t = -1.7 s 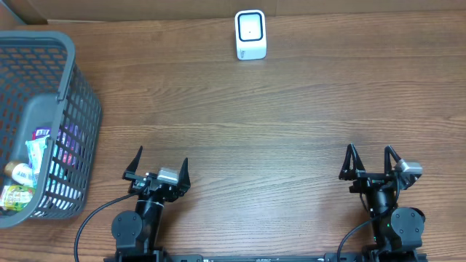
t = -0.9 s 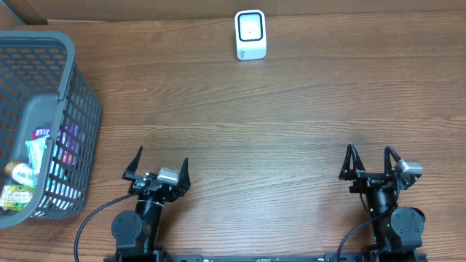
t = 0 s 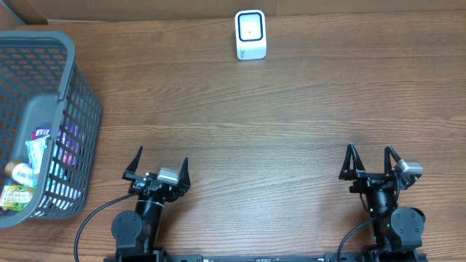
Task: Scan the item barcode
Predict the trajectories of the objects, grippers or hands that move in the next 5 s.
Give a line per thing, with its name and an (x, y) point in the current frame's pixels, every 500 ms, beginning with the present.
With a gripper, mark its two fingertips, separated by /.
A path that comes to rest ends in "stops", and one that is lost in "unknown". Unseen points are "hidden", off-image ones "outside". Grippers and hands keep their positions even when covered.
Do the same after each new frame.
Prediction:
left gripper: (141, 146)/(186, 158) (141, 146)/(186, 158) (141, 146)/(186, 158) (141, 146)/(186, 158) (141, 146)/(186, 158) (141, 146)/(187, 157) (141, 146)/(187, 156) (141, 144)/(188, 153) (158, 122)/(187, 133) (189, 94)/(185, 102) (113, 87)/(114, 96)
right gripper: (351, 144)/(388, 146) (351, 144)/(388, 146) (351, 144)/(388, 146) (351, 144)/(388, 146) (351, 144)/(388, 146) (348, 146)/(385, 147) (343, 148)/(380, 147) (340, 150)/(377, 148) (341, 144)/(366, 140) (341, 130)/(342, 123) (332, 122)/(332, 116)

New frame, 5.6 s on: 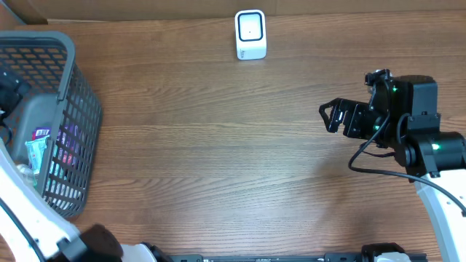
teal packet: (40, 156) (40, 156) (40, 156) (40, 124) (40, 70) (99, 54) (211, 94) (257, 123) stops
left gripper: (22, 79)/(29, 89) (27, 107)/(34, 118) (33, 136)/(39, 147) (40, 118)/(46, 130) (48, 69)/(53, 83) (110, 50)/(112, 68) (219, 81)/(217, 101) (261, 103)/(258, 124) (252, 61)/(250, 83) (150, 33)/(158, 66) (102, 47)/(112, 75)

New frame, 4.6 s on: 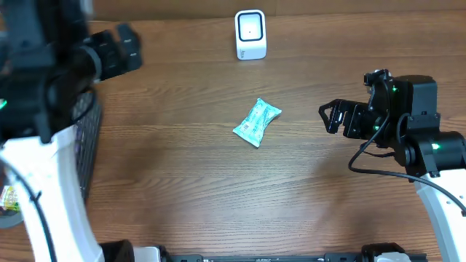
left gripper: (130, 28)/(140, 63) (95, 52)/(105, 78) (60, 75)/(71, 94) (35, 98)/(46, 110) (48, 115)/(57, 130) (46, 120)/(55, 133) (45, 124)/(54, 137) outside (31, 103)/(44, 115) (35, 106)/(47, 119) (43, 112)/(52, 125)

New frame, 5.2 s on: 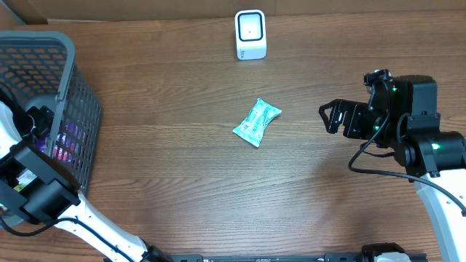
purple pack: (56, 145) (56, 146) (56, 148) (56, 149) (21, 100) (78, 55) (140, 89) (202, 129) (206, 132) stops
left gripper: (45, 114)/(54, 127) (47, 112)/(55, 125) (47, 118)/(54, 129) (47, 122)/(53, 131) (8, 79)/(12, 88) (67, 24)/(69, 40) (129, 60)/(141, 70) (191, 103)/(214, 105) (183, 68)/(196, 87) (164, 32)/(168, 67) (106, 33)/(122, 67)

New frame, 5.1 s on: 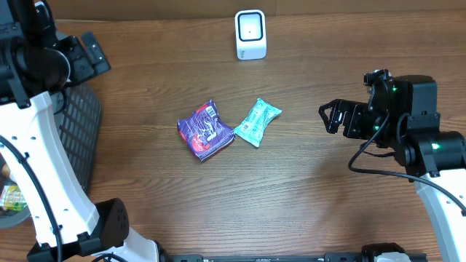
white tube with gold cap: (39, 180) hidden hidden (39, 180) hidden hidden hidden (39, 180) (40, 175) (41, 172) (39, 121)
left gripper: (90, 33)/(109, 67) (61, 36)/(83, 67) (60, 39)/(81, 68) (45, 48)/(65, 74) (33, 76)/(52, 95) (34, 102)/(51, 116) (36, 113)/(52, 125) (34, 130)/(49, 134) (33, 150)/(46, 142) (32, 155)/(43, 146) (31, 108)/(42, 99)

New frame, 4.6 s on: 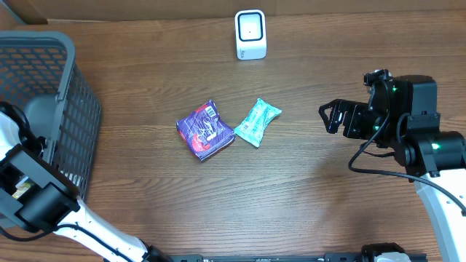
teal packet: (257, 123) (257, 123) (257, 123) (257, 123) (257, 123) (257, 123) (257, 123) (257, 123) (265, 121) (278, 118) (283, 118)
purple pack: (206, 132) (206, 132) (206, 132) (206, 132) (206, 132) (206, 132) (206, 132) (209, 131) (226, 132) (247, 135) (250, 135)
white tube with gold cap: (41, 172) (38, 108) (41, 55) (75, 54) (142, 79) (185, 113) (177, 129) (178, 136) (196, 131) (214, 130) (217, 130)
green and yellow carton: (17, 197) (23, 194) (27, 192) hidden hidden (27, 192) (27, 192) (27, 192) (27, 192) (27, 192) hidden
left gripper: (32, 156)/(43, 147) (30, 96)/(42, 87) (34, 51)/(46, 41) (69, 65)/(83, 54) (138, 85)/(153, 82) (179, 108)/(197, 109) (170, 124)/(188, 125) (170, 134)/(189, 134) (188, 134)/(206, 134) (174, 115)/(190, 121) (102, 67)/(112, 86)

